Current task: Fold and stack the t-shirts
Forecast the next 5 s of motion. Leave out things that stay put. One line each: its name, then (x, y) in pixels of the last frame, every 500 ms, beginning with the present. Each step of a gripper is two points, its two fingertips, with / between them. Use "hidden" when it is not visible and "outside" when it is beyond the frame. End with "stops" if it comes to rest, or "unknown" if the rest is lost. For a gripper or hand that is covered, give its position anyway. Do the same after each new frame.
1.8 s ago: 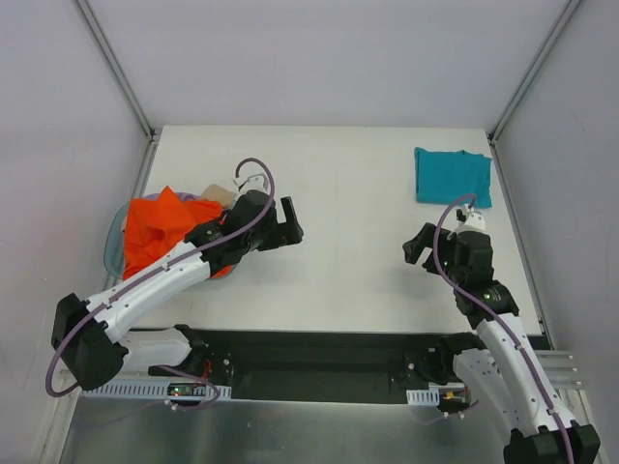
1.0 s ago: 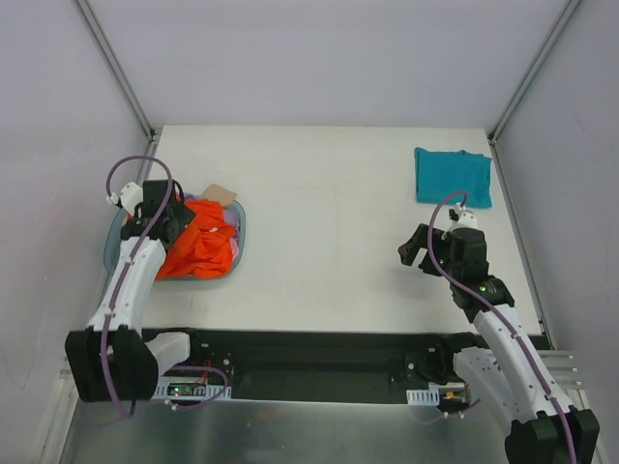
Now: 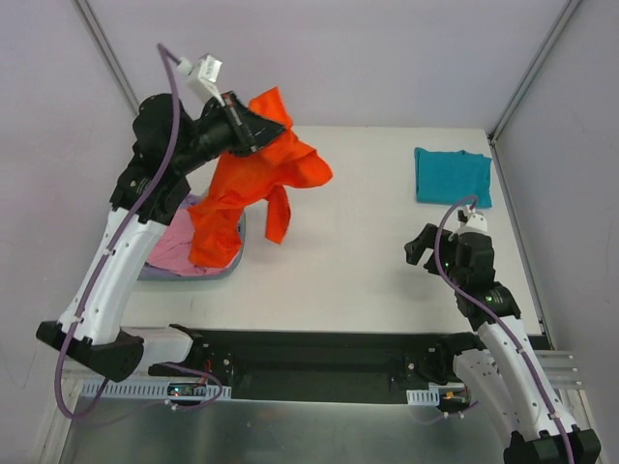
orange t-shirt: (253, 176) (317, 210) (366, 237) (362, 237) (362, 237) (362, 237) (362, 237) (361, 237) (357, 238) (353, 233) (359, 210)
robot's left gripper: (283, 125)/(284, 125) (377, 122)/(378, 122) (290, 204)/(316, 201) (279, 249)/(307, 245) (323, 263)/(344, 265) (333, 263)/(347, 264) (342, 261)/(344, 261) (340, 253)/(341, 253) (318, 257)/(319, 257) (287, 238)/(288, 238) (239, 181)/(240, 181)
robot's right gripper: (407, 245)/(437, 253) (419, 244)/(450, 255) (427, 249)/(458, 263) (403, 261)/(432, 272) (389, 272)/(416, 283) (391, 272)/(419, 283) (391, 273)/(419, 284) (388, 274)/(416, 284) (374, 280)/(400, 288) (408, 262)/(408, 263) (518, 192)/(518, 192)

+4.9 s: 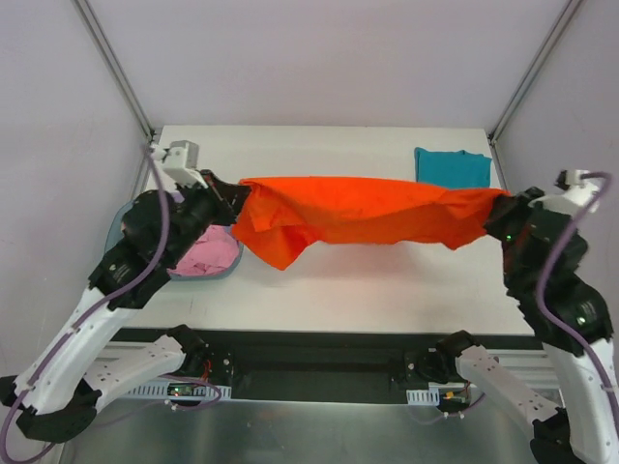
orange t-shirt: (360, 213) (356, 192) (355, 164) (362, 153) (362, 218) (362, 218) (362, 218) (361, 225) (359, 234) (357, 238) (357, 242)
robot's left gripper: (248, 185)/(249, 185) (232, 157)/(233, 157) (255, 89)/(256, 89) (259, 163)/(260, 163) (267, 247)/(296, 247) (273, 299)/(301, 300) (292, 304)/(306, 302) (295, 303)/(296, 303) (271, 300)/(272, 300) (262, 296)/(263, 296) (258, 295)/(259, 294)
robot's right gripper: (501, 195)/(501, 195) (550, 163)/(550, 163) (490, 82)/(491, 82) (512, 184)/(513, 184) (463, 267)/(464, 268) (451, 279)/(451, 279) (442, 282)/(442, 282) (444, 295)/(444, 295) (436, 322)/(437, 323) (427, 331)/(428, 332) (415, 333)/(430, 336)

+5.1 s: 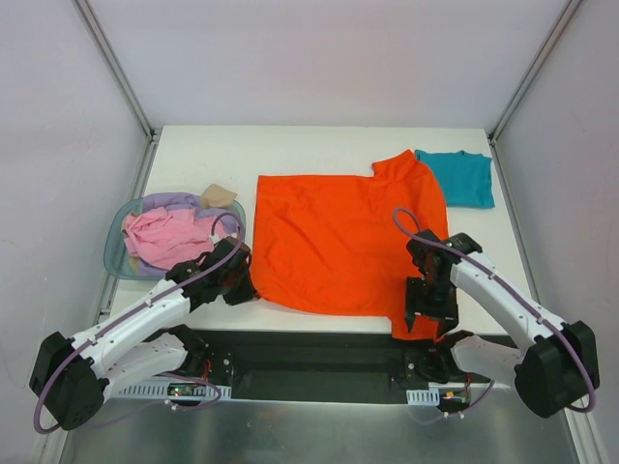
robot's left gripper: (257, 296)/(258, 295) (248, 301)/(260, 298) (262, 274)/(294, 268) (287, 231)/(316, 224) (280, 231)/(308, 223) (280, 230)/(308, 221) (280, 227)/(309, 218) (280, 225)/(308, 217) (279, 212)/(306, 203) (274, 252)/(305, 248) (238, 301)/(265, 287)
robot's right gripper: (412, 330)/(437, 334) (432, 266)/(468, 279) (453, 223)/(473, 236) (444, 225)/(456, 230) (447, 222)/(455, 224) (452, 223)/(466, 226) (433, 211)/(464, 219) (410, 230)/(439, 240) (410, 211)/(439, 221) (418, 225)/(448, 238) (417, 241)/(448, 254)

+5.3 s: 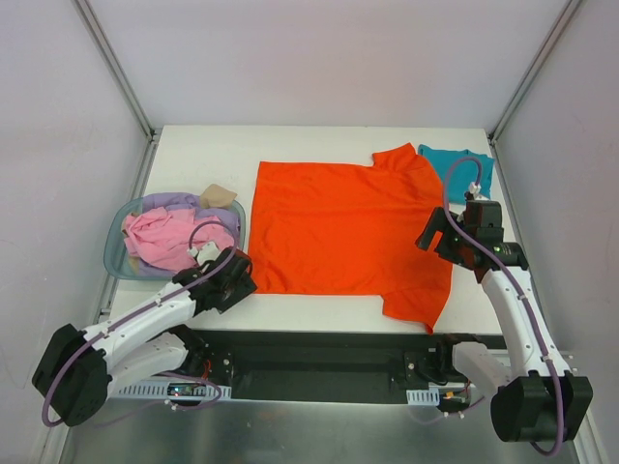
orange t-shirt: (357, 231) (357, 231) (357, 231) (357, 231) (357, 230) (357, 224) (355, 216) (355, 211) stops
robot's left gripper: (234, 299)/(251, 288) (242, 294)/(250, 289) (248, 289)/(249, 289) (249, 283)/(250, 283) (250, 278)/(250, 277) (250, 273)/(251, 273) (254, 248)/(255, 247) (254, 238)/(254, 237) (250, 234)/(267, 224) (266, 226)/(296, 212) (274, 239)/(303, 227)
robot's right gripper: (418, 241)/(449, 255) (417, 245)/(448, 258) (417, 256)/(448, 270) (410, 311)/(433, 326) (416, 320)/(420, 322) (426, 291)/(426, 291) (430, 252)/(430, 252) (423, 225)/(423, 225) (408, 205)/(427, 209) (414, 215)/(447, 222) (442, 254)/(467, 264)

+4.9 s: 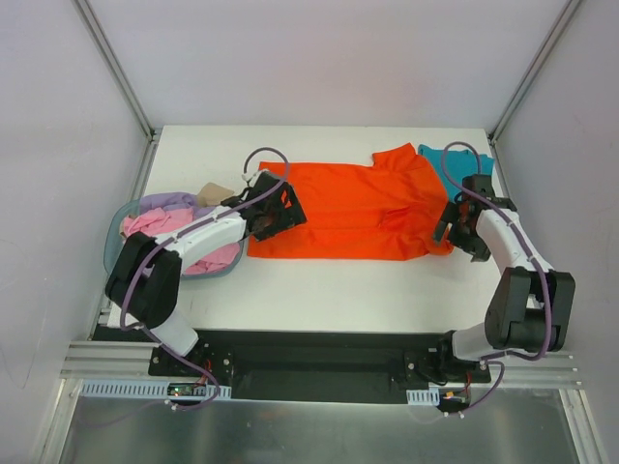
orange t-shirt: (355, 208) (355, 208) (355, 207) (356, 205) (354, 208) (355, 210) (355, 216) (351, 247) (350, 256) stops
robot's left gripper: (275, 233)/(304, 220) (270, 242)/(300, 231) (266, 242)/(295, 230) (266, 241)/(294, 229) (273, 247)/(303, 237) (282, 226)/(312, 216) (280, 240)/(309, 231) (272, 277)/(301, 265) (270, 282)/(300, 271) (263, 267)/(294, 257) (249, 260)/(280, 249)
robot's right gripper: (440, 245)/(471, 258) (442, 252)/(459, 258) (445, 244)/(445, 244) (462, 244)/(464, 244) (438, 232)/(472, 238) (410, 214)/(441, 223) (403, 241)/(430, 253) (415, 284)/(446, 297) (410, 267)/(440, 280) (411, 265)/(440, 280) (397, 251)/(428, 260)

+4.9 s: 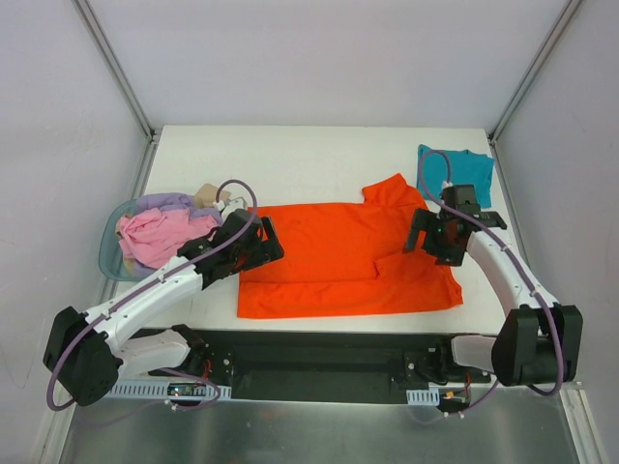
robot's left gripper: (250, 260)/(282, 250) (250, 265)/(282, 254) (260, 242)/(292, 232) (258, 203)/(290, 194) (251, 197)/(275, 193) (251, 208)/(268, 205) (261, 207)/(262, 207) (262, 208)/(263, 208) stops
robot's right gripper: (404, 251)/(435, 262) (388, 263)/(419, 271) (399, 274)/(428, 287) (429, 222)/(461, 239) (441, 230)/(475, 247) (438, 233)/(472, 249) (430, 232)/(463, 246) (408, 181)/(440, 188) (391, 171)/(418, 177) (394, 176)/(412, 181) (407, 184)/(408, 184)

